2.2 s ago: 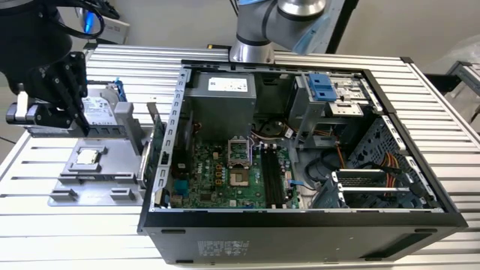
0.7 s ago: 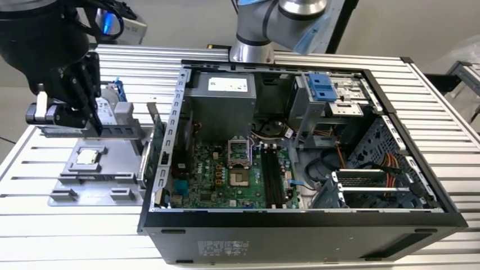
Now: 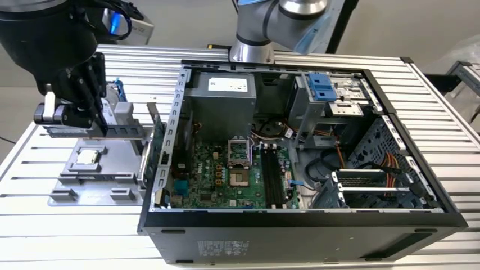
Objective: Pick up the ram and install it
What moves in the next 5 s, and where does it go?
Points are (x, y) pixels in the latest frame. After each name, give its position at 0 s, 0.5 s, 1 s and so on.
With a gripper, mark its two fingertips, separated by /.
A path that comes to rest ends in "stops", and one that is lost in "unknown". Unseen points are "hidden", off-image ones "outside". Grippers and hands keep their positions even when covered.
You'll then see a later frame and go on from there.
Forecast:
RAM stick: (96, 131) (100, 131) (105, 131) (109, 131) (114, 131) (119, 131) (123, 131) (125, 132) (128, 132) (130, 132) (134, 132)
gripper: (100, 132)/(100, 132) (104, 132)/(104, 132) (109, 132)/(109, 132) (113, 132)/(113, 132) (117, 132)/(117, 132) (121, 132)/(121, 132) (127, 132)/(127, 132) (131, 132)/(131, 132) (134, 132)/(134, 132) (137, 133)/(137, 133) (140, 133)/(140, 133)

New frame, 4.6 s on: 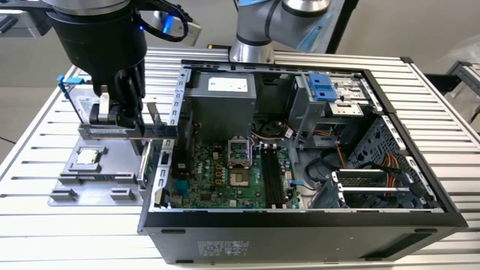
RAM stick: (131, 132) (135, 132) (139, 132) (142, 132) (146, 132) (149, 132) (153, 132) (157, 132) (160, 132) (164, 132) (167, 132)
gripper: (137, 133)/(137, 133) (140, 133)/(140, 133) (144, 133)/(144, 133) (148, 133)/(148, 133) (151, 133)/(151, 133) (155, 133)/(155, 133) (158, 133)/(158, 133) (162, 133)/(162, 133) (165, 133)/(165, 133) (169, 133)/(169, 133) (172, 133)/(172, 133)

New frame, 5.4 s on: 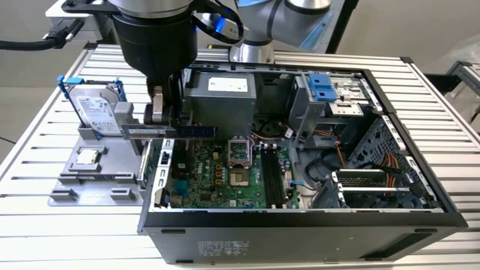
RAM stick: (170, 132) (174, 132) (178, 132) (181, 132) (185, 132) (189, 132) (194, 132) (199, 132) (204, 132) (209, 132) (214, 132)
gripper: (175, 133)/(175, 133) (178, 133)/(178, 133) (182, 133)/(182, 133) (185, 133)/(185, 133) (189, 133)/(189, 133) (193, 133)/(193, 133) (197, 133)/(197, 133) (202, 133)/(202, 133) (207, 133)/(207, 133) (213, 133)/(213, 133) (218, 133)/(218, 133)

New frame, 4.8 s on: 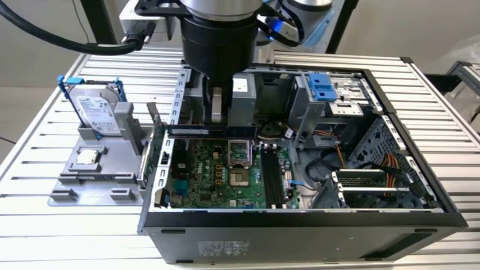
RAM stick: (212, 132) (218, 132) (223, 132) (228, 132) (233, 131) (236, 131) (240, 131) (245, 132) (250, 132) (254, 132) (258, 132)
gripper: (216, 133)/(216, 133) (222, 133)/(222, 133) (227, 133)/(227, 133) (232, 133)/(232, 133) (236, 134)/(236, 134) (240, 134)/(240, 134) (244, 134)/(244, 134) (249, 134)/(249, 134) (253, 134)/(253, 134) (258, 133)/(258, 133) (262, 133)/(262, 133)

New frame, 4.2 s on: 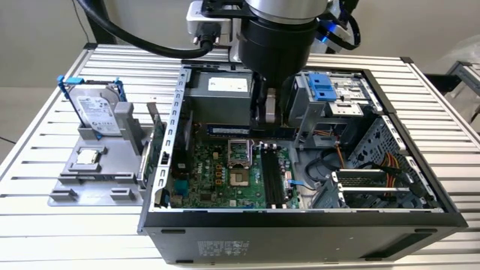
RAM stick: (252, 132) (256, 132) (260, 132) (264, 131) (268, 130) (270, 130) (273, 129) (276, 129) (279, 129) (282, 129) (287, 128)
gripper: (255, 133)/(255, 133) (260, 133)/(260, 133) (264, 133)/(264, 133) (267, 132)/(267, 132) (270, 132)/(270, 132) (273, 132)/(273, 132) (276, 131)/(276, 131) (278, 131)/(278, 131) (281, 130)/(281, 130) (284, 130)/(284, 130) (288, 130)/(288, 130)

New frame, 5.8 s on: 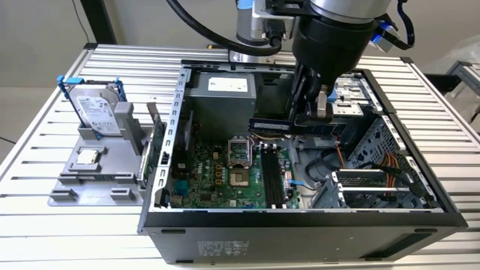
RAM stick: (293, 127) (295, 127) (298, 127) (300, 126) (303, 126) (305, 126) (308, 126) (308, 126) (308, 124) (307, 122) (306, 119)
gripper: (294, 130)/(294, 130) (298, 130)/(298, 130) (300, 129)/(300, 129) (303, 128)/(303, 128) (305, 128)/(305, 128) (308, 128)/(308, 128) (310, 128)/(310, 128) (310, 128)/(310, 128) (310, 128)/(310, 128) (309, 125)/(309, 125) (308, 121)/(308, 121)

